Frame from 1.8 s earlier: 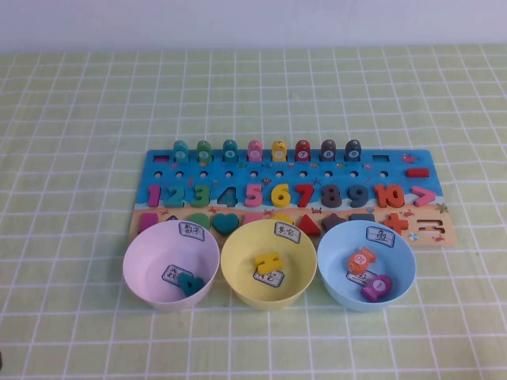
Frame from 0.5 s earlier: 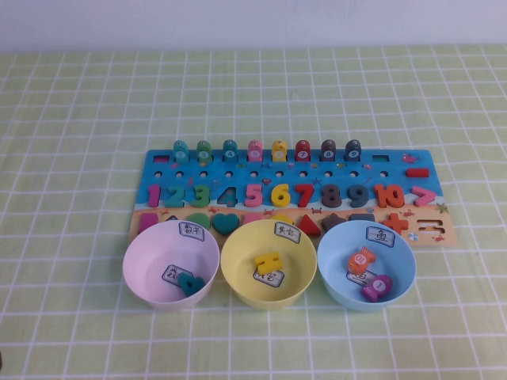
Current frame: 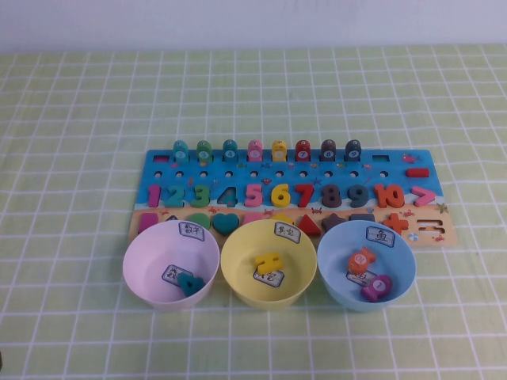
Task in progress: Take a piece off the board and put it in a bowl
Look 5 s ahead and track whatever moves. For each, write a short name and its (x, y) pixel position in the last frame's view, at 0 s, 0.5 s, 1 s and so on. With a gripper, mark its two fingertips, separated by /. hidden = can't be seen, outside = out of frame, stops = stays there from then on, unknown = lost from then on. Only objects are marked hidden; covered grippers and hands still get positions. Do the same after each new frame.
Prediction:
robot's right gripper: outside outside (398, 103)/(398, 103) (348, 148)/(362, 141) (320, 172)/(334, 163) (368, 181)/(385, 170) (369, 192)/(399, 177) (384, 193)/(417, 184) (384, 193)/(416, 184) (382, 205)/(413, 196) (380, 202)/(411, 193)

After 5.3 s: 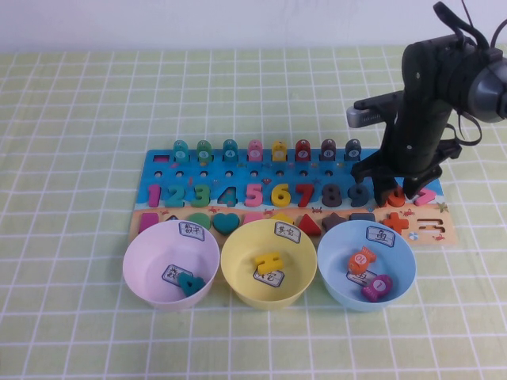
robot's right gripper: (382, 200)/(405, 195) (387, 180)/(391, 179) (383, 161)/(385, 161) (372, 175)/(399, 167) (376, 182)/(401, 174) (377, 198)/(405, 189) (379, 197)/(403, 190) (379, 196)/(402, 189) (393, 173)/(394, 173) (370, 177)/(396, 168) (369, 191)/(394, 182)

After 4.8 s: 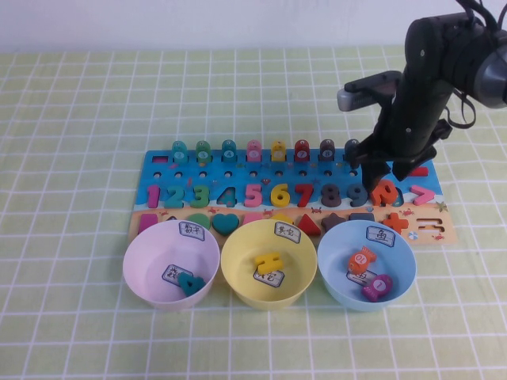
orange number 10 piece: (383, 192) (383, 193) (384, 193) (385, 193) (388, 192) (325, 179) (242, 209) (183, 265) (166, 274) (161, 272) (161, 272)
robot's right gripper: (370, 185)/(395, 177) (374, 196)/(398, 187) (376, 197)/(398, 189) (377, 199)/(397, 191) (379, 197)/(400, 189) (372, 157)/(394, 149) (241, 228)/(256, 208) (170, 260)/(183, 240) (167, 247)/(175, 235) (230, 190)/(231, 190) (400, 221)/(400, 220)

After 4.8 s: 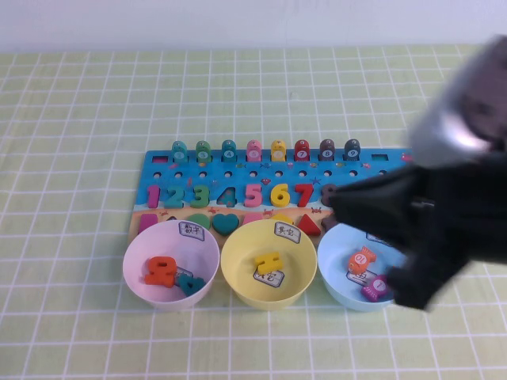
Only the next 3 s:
robot's right gripper: (333, 210)/(333, 210) (440, 286)/(440, 286) outside outside outside outside outside

